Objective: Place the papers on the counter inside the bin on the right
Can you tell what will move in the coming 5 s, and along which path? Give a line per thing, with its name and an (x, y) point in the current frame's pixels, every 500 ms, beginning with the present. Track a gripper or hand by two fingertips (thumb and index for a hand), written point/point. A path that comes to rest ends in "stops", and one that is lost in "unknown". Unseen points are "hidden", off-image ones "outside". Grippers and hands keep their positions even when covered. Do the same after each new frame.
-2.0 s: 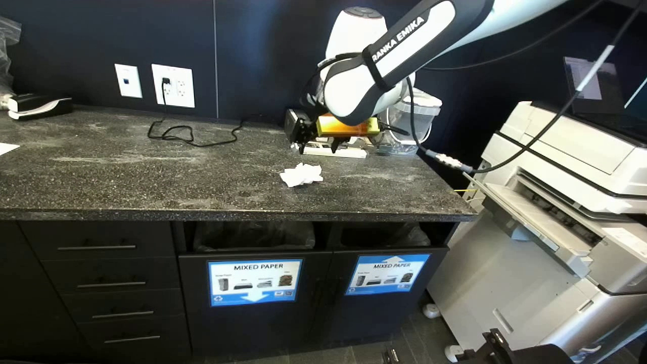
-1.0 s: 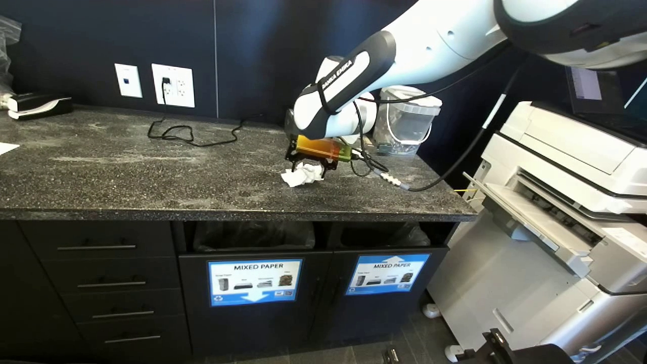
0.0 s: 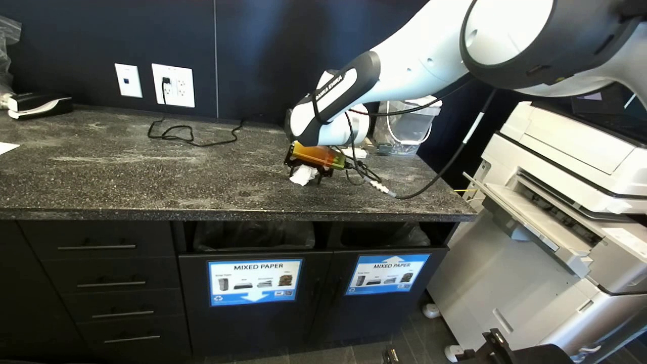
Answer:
crumpled white paper: (304, 173) (310, 170) (313, 166) (317, 164) (318, 162) (318, 162) (319, 162) (319, 163) (318, 162) (320, 163) (327, 170)
gripper: (318, 182)/(293, 175) (313, 181)/(301, 178) (313, 182)/(309, 181) (318, 180)/(313, 179) (331, 163)/(313, 164) (331, 160)/(308, 159) (334, 160)/(311, 158) (332, 168)/(309, 165) (325, 169)/(315, 168) (327, 172)/(323, 172) (332, 178)/(328, 179)

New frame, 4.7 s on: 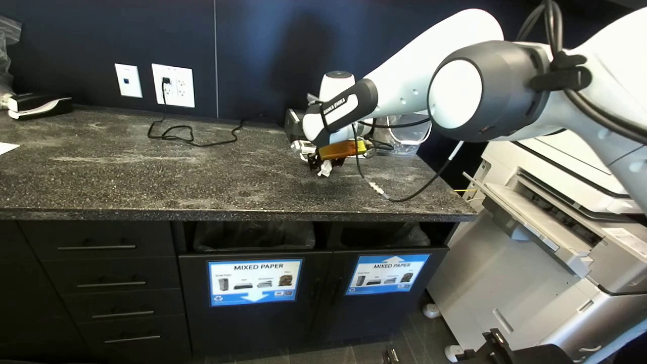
crumpled white paper: (320, 164) (333, 175) (355, 191) (384, 225) (403, 256) (409, 266) (397, 248) (387, 243) (377, 238) (368, 237) (365, 239)
human hand: outside outside (600, 59)/(584, 58) (624, 61)/(611, 58) outside outside outside outside outside outside outside
gripper: (328, 173)/(324, 174) (339, 185)/(336, 186) (363, 203)/(360, 204) (392, 236)/(388, 237) (421, 287)/(417, 288) (409, 284)/(405, 284) (397, 265)/(393, 264) (388, 251)/(384, 250) (376, 241)/(373, 240) (365, 234)/(362, 233) (368, 239)/(353, 233)

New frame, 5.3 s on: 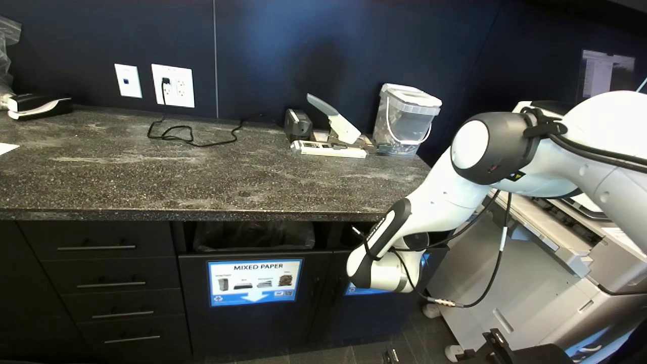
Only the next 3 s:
gripper: (371, 241)/(350, 233) (377, 242)/(355, 237) (390, 242)/(366, 242) (394, 242)/(371, 247) (415, 227)/(391, 234) (447, 204)/(420, 212) (509, 184)/(472, 193)

